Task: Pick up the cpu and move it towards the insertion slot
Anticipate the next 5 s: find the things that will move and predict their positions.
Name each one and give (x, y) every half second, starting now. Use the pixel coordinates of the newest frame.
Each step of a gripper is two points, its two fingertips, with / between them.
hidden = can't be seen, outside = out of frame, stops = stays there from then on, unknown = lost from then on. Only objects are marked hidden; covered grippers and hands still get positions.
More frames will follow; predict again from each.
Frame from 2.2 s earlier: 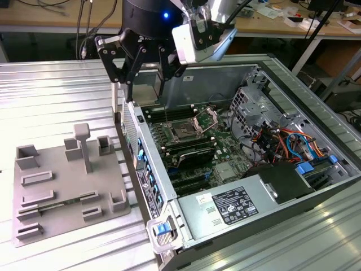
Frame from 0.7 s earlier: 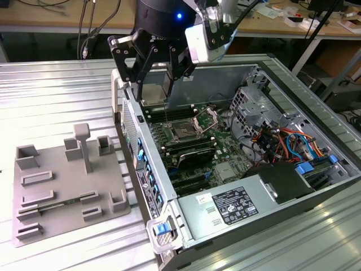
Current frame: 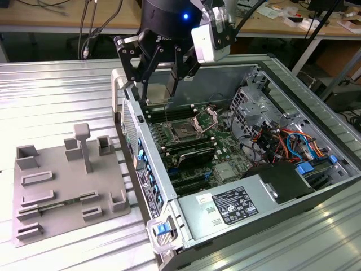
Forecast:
square silver CPU: (157, 93) (161, 93) (168, 92) (177, 91) (179, 91) (182, 91) (185, 91) (188, 91) (191, 90) (194, 90) (196, 90)
gripper: (170, 95)/(146, 98) (175, 94)/(151, 98) (180, 93)/(157, 97) (187, 93)/(165, 96) (190, 92)/(168, 95) (193, 92)/(171, 95) (196, 91)/(174, 95) (199, 91)/(177, 94) (201, 91)/(180, 94) (203, 91)/(182, 94) (206, 90)/(184, 93)

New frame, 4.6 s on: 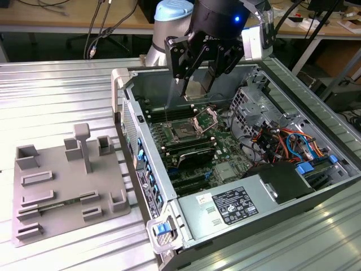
square silver CPU: (195, 90) (196, 90) (200, 90) (203, 89) (206, 89) (209, 90) (211, 90) (214, 90) (216, 90) (218, 90) (220, 90)
gripper: (204, 90)/(183, 93) (206, 90)/(185, 93) (208, 90)/(187, 93) (211, 90)/(191, 93) (215, 90)/(194, 93) (217, 90)/(197, 93) (220, 90)/(200, 92) (223, 90)/(203, 92) (225, 90)/(205, 92) (226, 90)/(207, 92) (228, 90)/(210, 92)

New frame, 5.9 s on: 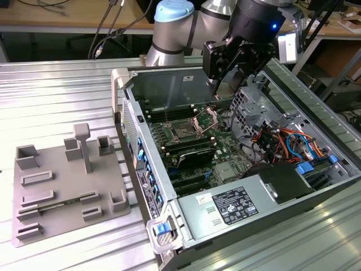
square silver CPU: (224, 90) (226, 90) (228, 90) (230, 90) stops
gripper: (232, 90)/(213, 92) (234, 90)/(215, 92) (235, 89)/(217, 92) (238, 89)/(220, 92) (240, 89)/(222, 92) (242, 89)/(224, 92) (241, 89)/(223, 92) stops

